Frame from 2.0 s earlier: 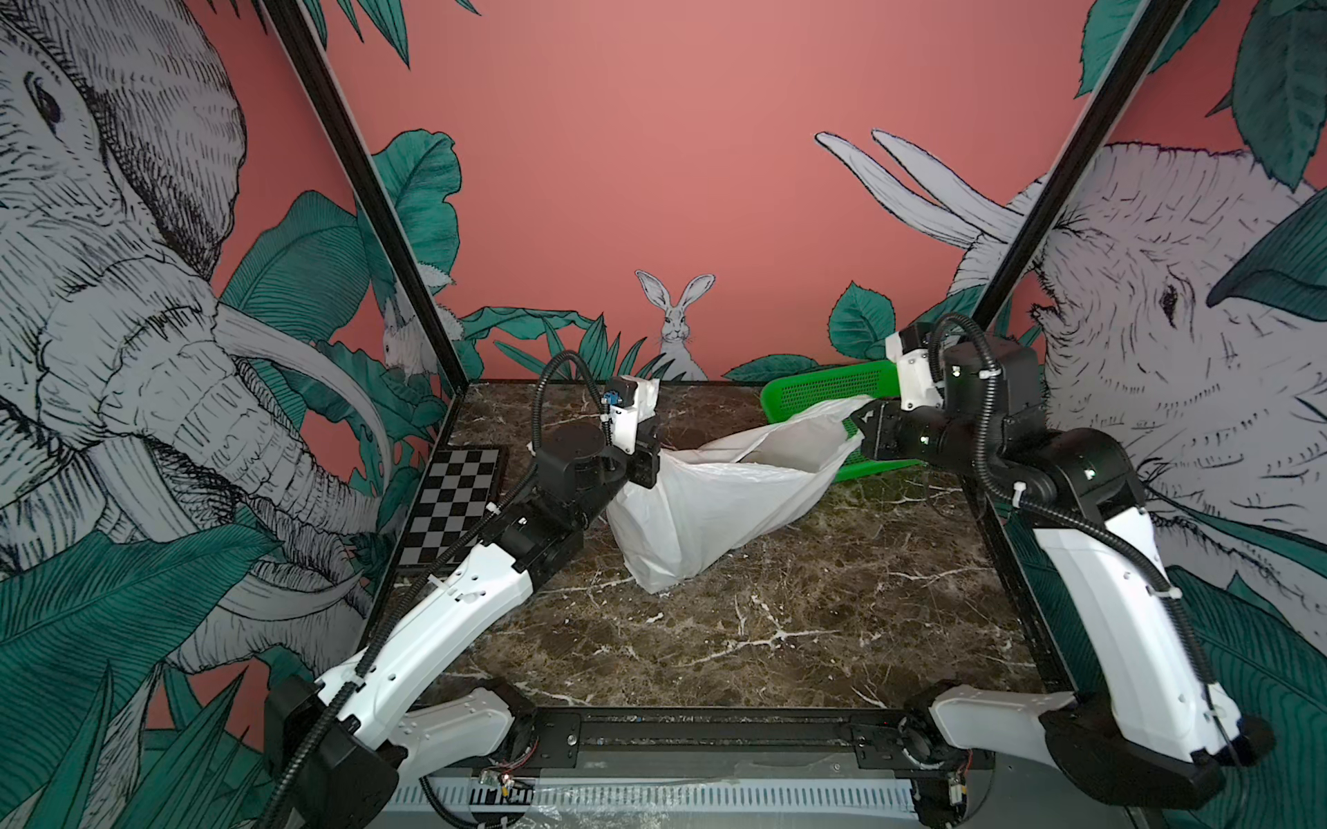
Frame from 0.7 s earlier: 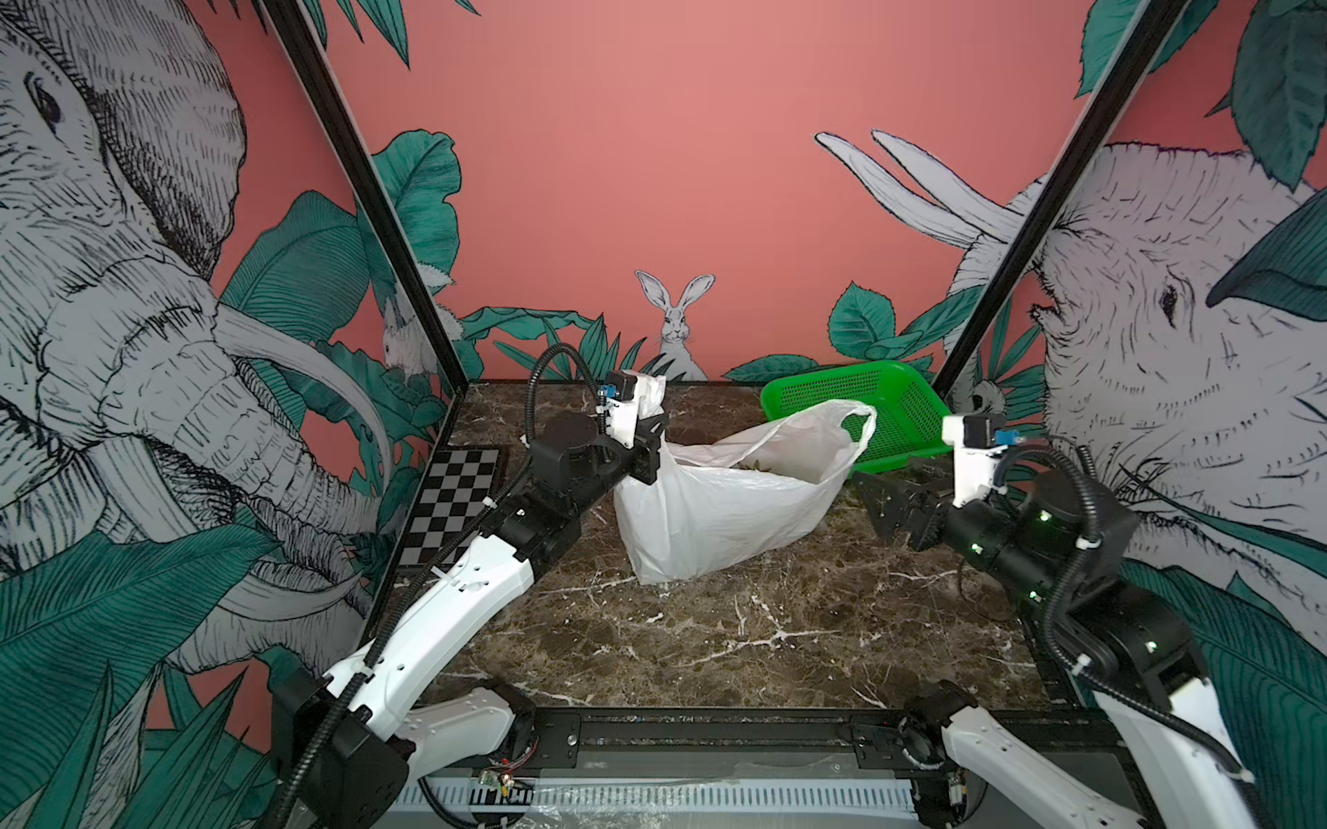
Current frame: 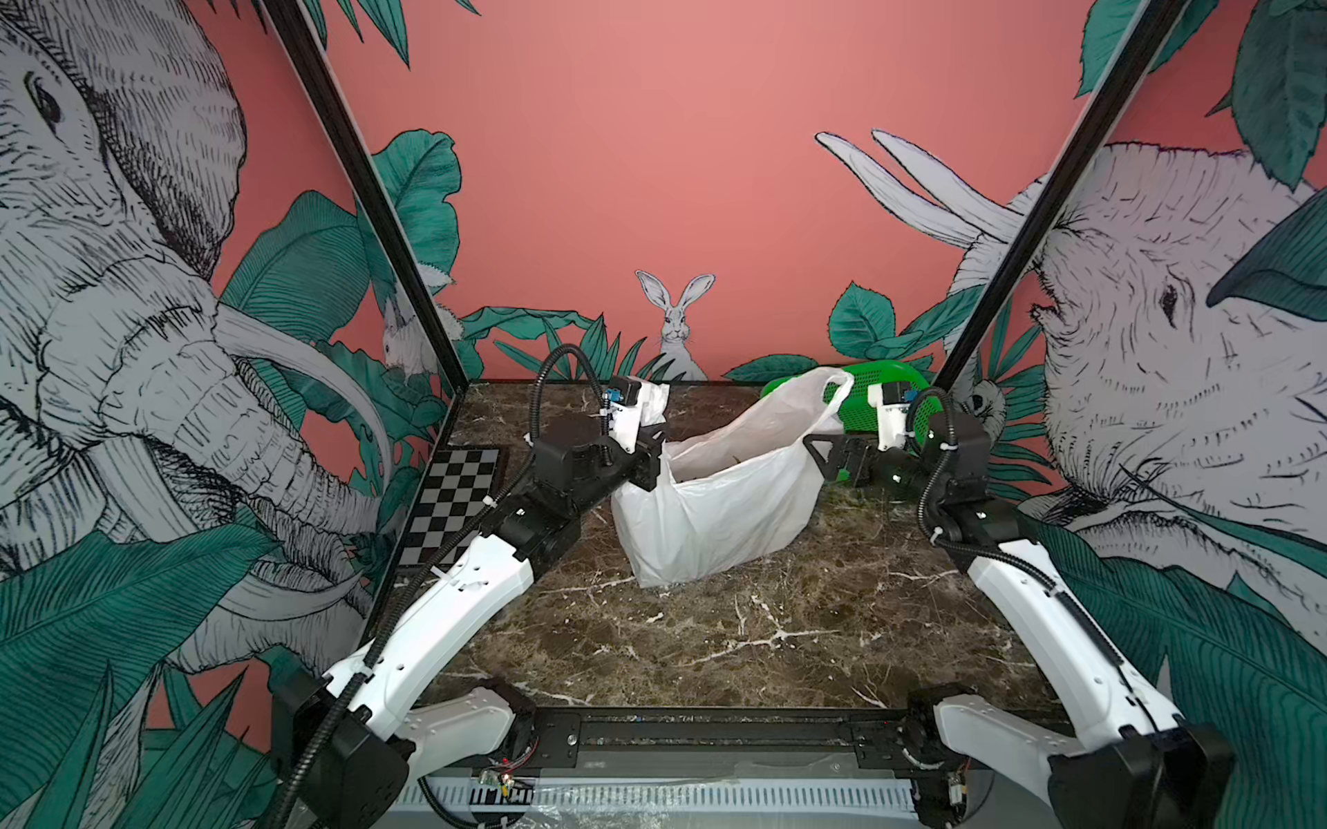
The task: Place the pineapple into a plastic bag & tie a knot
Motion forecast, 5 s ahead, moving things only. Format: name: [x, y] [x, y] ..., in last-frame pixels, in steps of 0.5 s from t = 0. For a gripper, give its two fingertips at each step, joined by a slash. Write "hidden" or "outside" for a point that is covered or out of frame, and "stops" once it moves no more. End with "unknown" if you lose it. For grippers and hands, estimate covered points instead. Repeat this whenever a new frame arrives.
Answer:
robot's left gripper: [665, 424]/[666, 425] [667, 425]/[668, 426] [669, 423]/[670, 423] [671, 424]/[672, 424] [671, 424]/[673, 425] [674, 424]/[675, 425] [697, 403]/[698, 403] [729, 400]/[730, 401] [726, 402]/[738, 410] [694, 397]/[726, 418] [650, 395]/[691, 418]
robot's right gripper: [804, 439]/[843, 435] [786, 415]/[812, 410] [778, 401]/[803, 396] [775, 404]/[800, 397] [798, 377]/[836, 362] [803, 357]/[805, 356] [765, 388]/[766, 387] [710, 413]/[711, 413] [704, 400]/[705, 399] [706, 402]/[707, 401] [712, 415]/[713, 414]

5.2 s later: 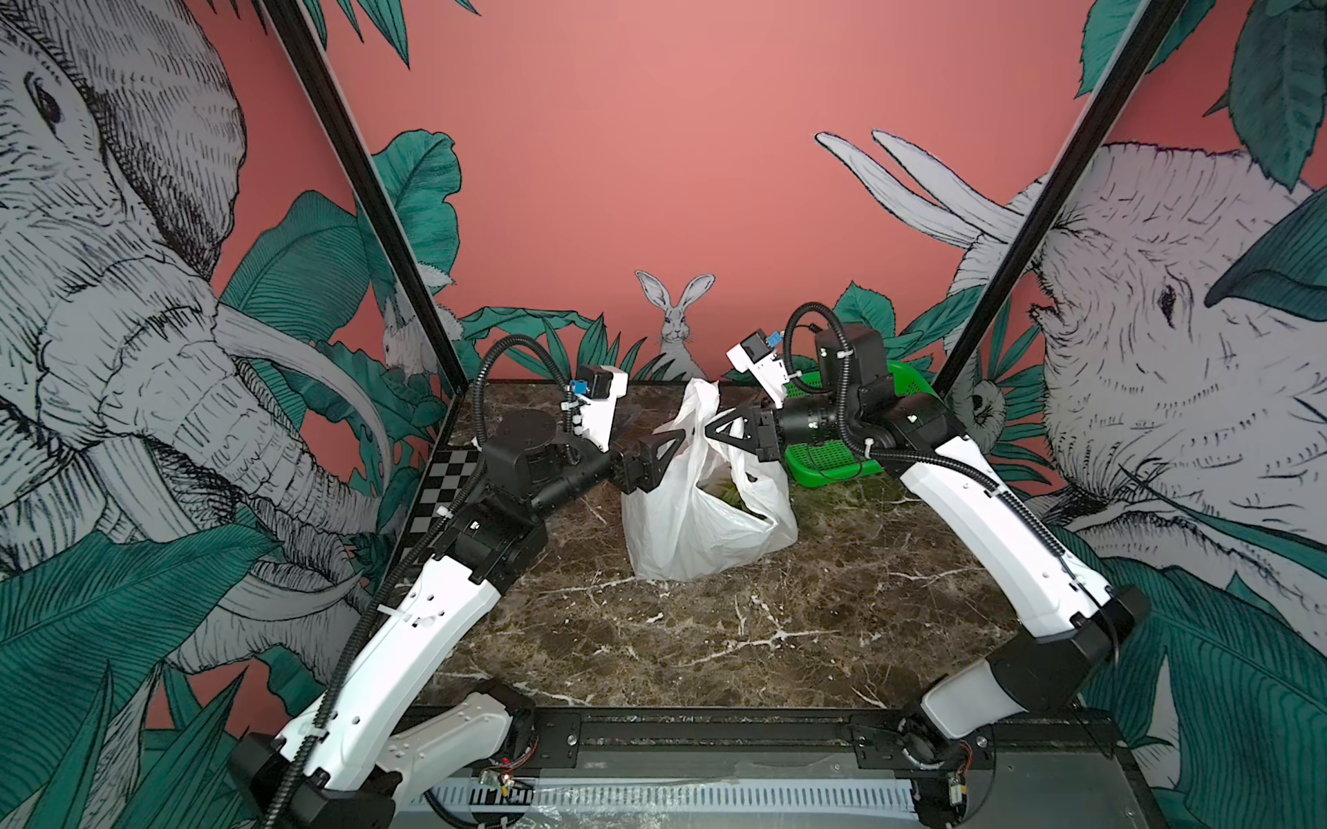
robot's left gripper: [642, 410]/[683, 433] [659, 441]/[698, 468] [651, 449]/[693, 474] [666, 441]/[706, 465] [681, 442]/[694, 450] [686, 447]/[687, 447] [693, 449]/[694, 450] [695, 449]/[696, 450] [683, 438]/[684, 438] stops
robot's right gripper: [705, 432]/[706, 431] [671, 438]/[671, 437] [652, 436]/[653, 435] [645, 435]/[646, 434] [646, 431]/[647, 430] [659, 401]/[674, 393] [683, 375]/[699, 368] [667, 400]/[675, 397] [700, 406]/[701, 406] [705, 444]/[706, 444] [700, 485]/[701, 484]

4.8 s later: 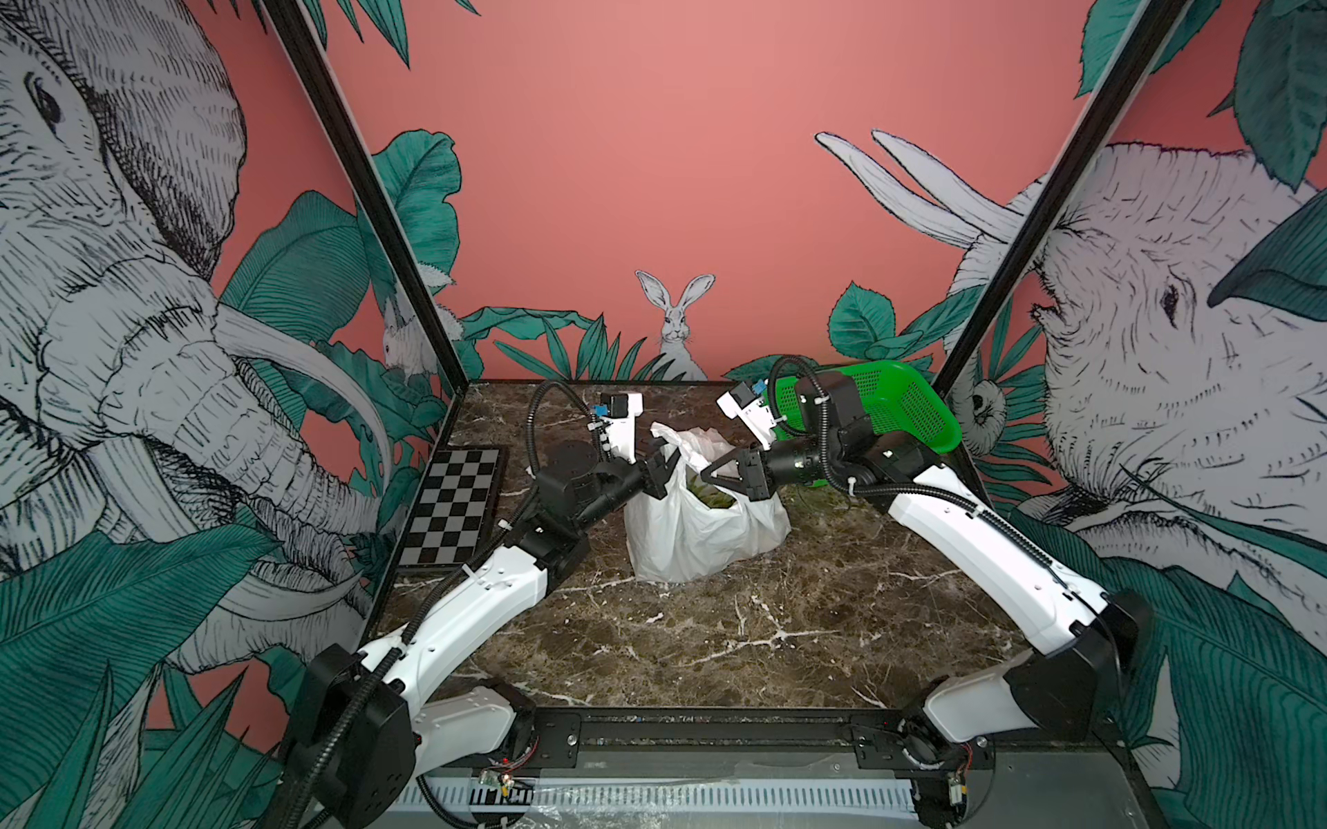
robot's left gripper: [683, 433]/[684, 434] [691, 440]/[692, 440] [689, 433]/[697, 435] [683, 427]/[703, 432] [686, 416]/[697, 419] [693, 423]/[710, 428] [702, 436]/[710, 439] [706, 429]/[707, 430] [710, 443]/[711, 444] [706, 431]/[719, 436] [706, 445]/[722, 451]
robot's right gripper: [702, 478]/[702, 478] [698, 486]/[699, 486] [708, 480]/[709, 480] [726, 445]/[727, 445] [727, 448]/[728, 447] [734, 447]/[735, 447] [735, 447]/[736, 447] [727, 466]/[728, 466] [719, 493]/[721, 493] [720, 500]/[722, 500] [720, 505]/[721, 505]

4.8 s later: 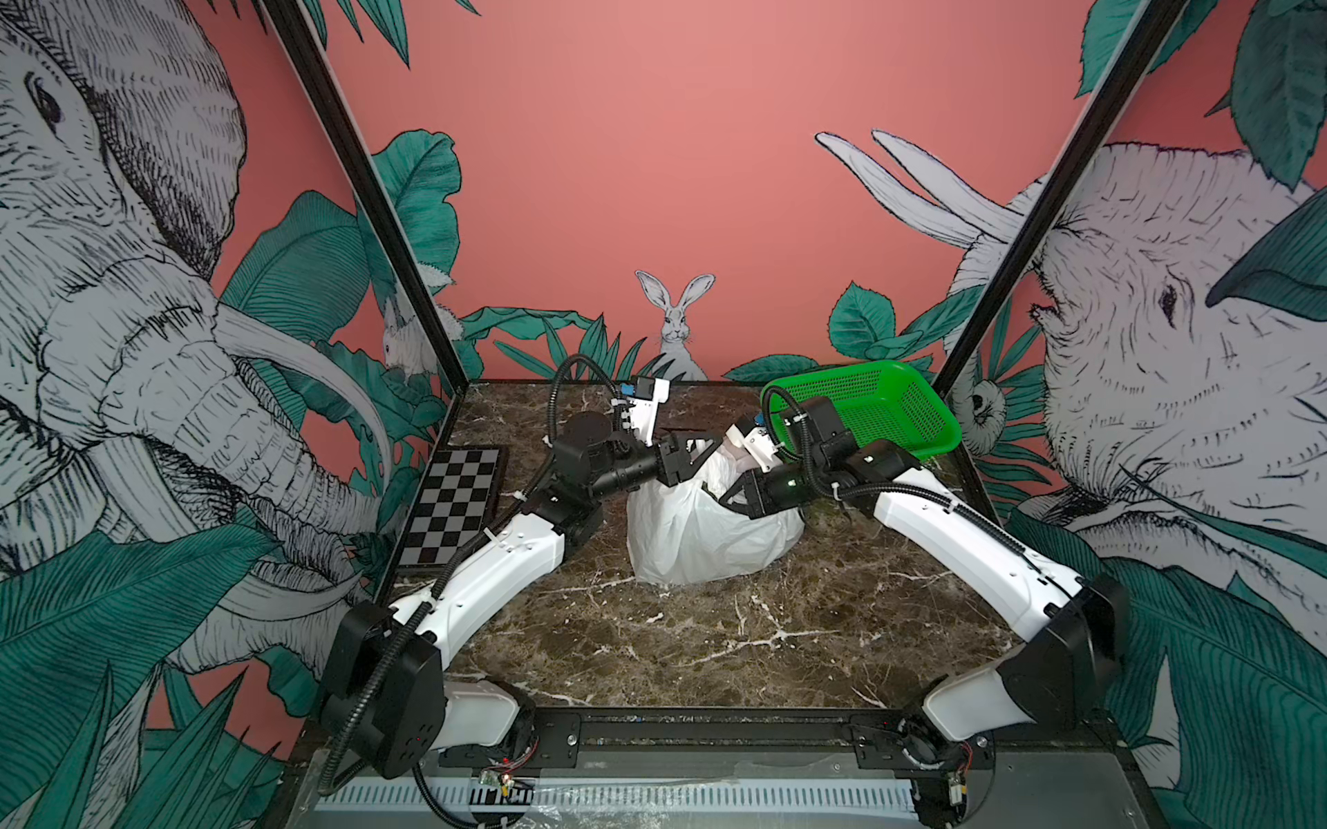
robot's left gripper: [708, 434]/[722, 439] [706, 457]/[722, 463] [721, 459]/[722, 459] [709, 432]/[710, 433] [711, 432]/[712, 433] [711, 436]/[712, 438] [711, 438]/[713, 439] [714, 444]/[715, 445] [713, 460]/[714, 461] [674, 448]/[698, 467] [681, 453]/[707, 467]
robot's right gripper: [720, 505]/[721, 504] [720, 505]/[721, 505] [720, 506]/[722, 505] [743, 468]/[763, 484] [706, 456]/[722, 489] [709, 440]/[723, 475] [696, 430]/[705, 466] [694, 420]/[696, 457] [695, 425]/[695, 434] [726, 422]/[726, 423] [712, 415]/[711, 416]

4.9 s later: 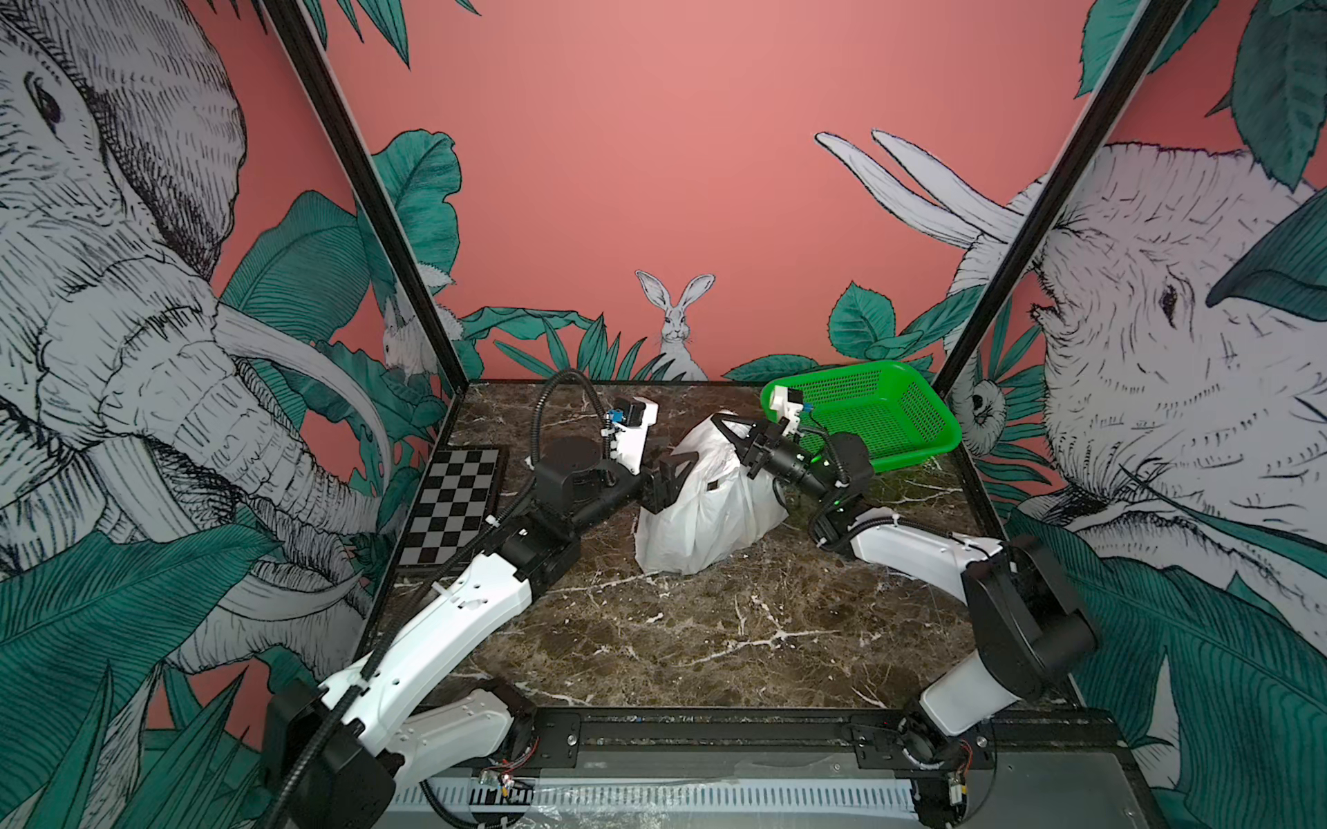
robot's left gripper: [671, 442]/[698, 456] [714, 480]/[715, 481] [708, 481]/[720, 487] [650, 426]/[681, 436] [695, 452]/[718, 461] [701, 446]/[702, 446] [705, 430]/[724, 440] [735, 457]/[736, 457] [721, 473]/[722, 473] [727, 497]/[727, 498] [737, 497]/[738, 497]
robot's right gripper: [714, 415]/[714, 417] [709, 419]/[708, 420] [717, 417]/[716, 418] [733, 430]/[732, 431] [735, 439]/[734, 442] [751, 430]/[743, 442] [759, 431]/[751, 444] [754, 436]/[749, 445] [754, 436]/[749, 447] [747, 430]/[742, 440] [729, 452]/[728, 453]

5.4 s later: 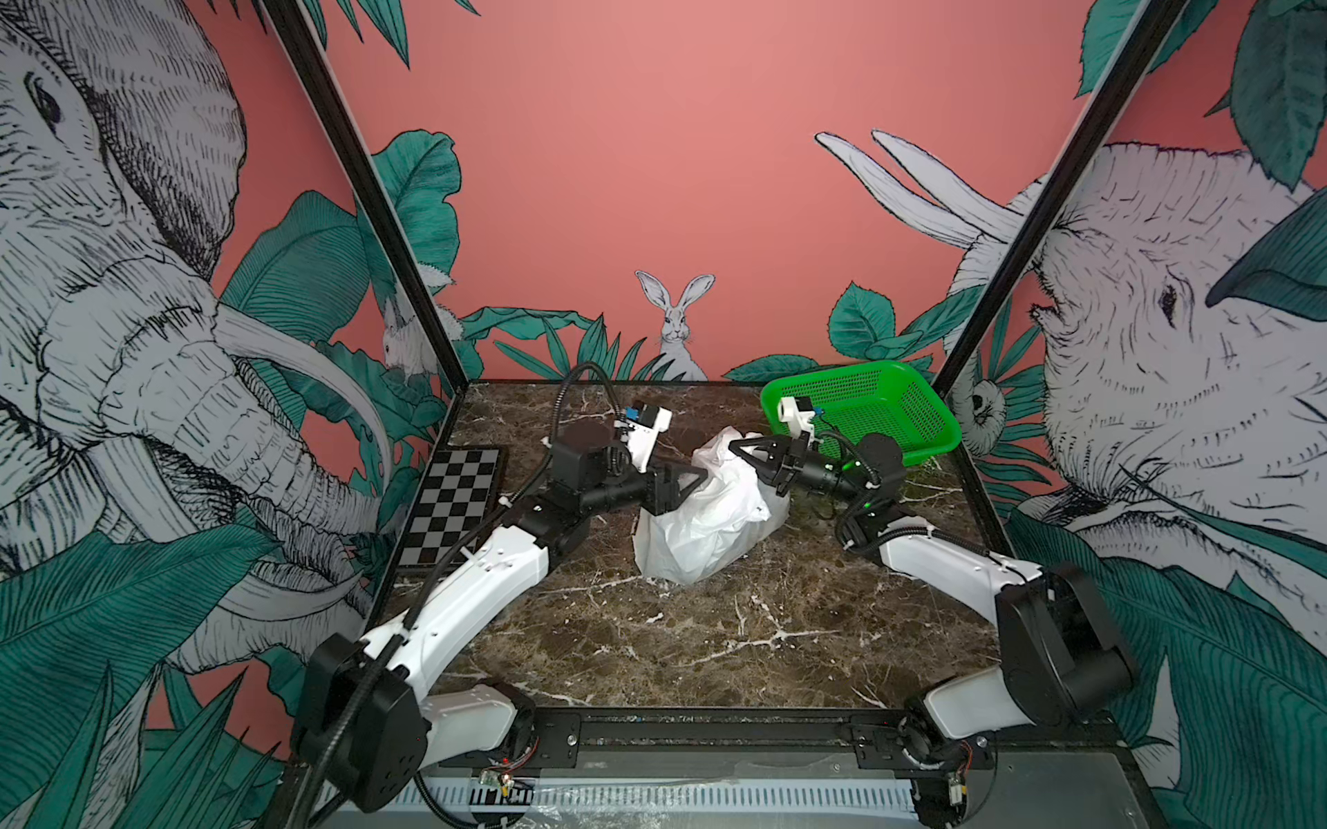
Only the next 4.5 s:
robot's left gripper: [689, 465]/[707, 475] [692, 435]/[702, 437] [743, 461]/[749, 463] [758, 480]/[762, 482] [687, 454]/[697, 458] [708, 456]/[716, 458] [731, 461]/[738, 463] [733, 461]/[734, 461] [720, 445]/[721, 445] [720, 447]/[721, 447]
robot's right gripper: [731, 444]/[730, 445] [735, 438]/[734, 439] [735, 439]/[735, 440] [734, 444]/[734, 445] [734, 446]/[734, 447] [735, 446]/[734, 447] [735, 445]/[734, 446] [742, 437]/[736, 449] [769, 458]/[765, 470] [761, 501]/[762, 512]

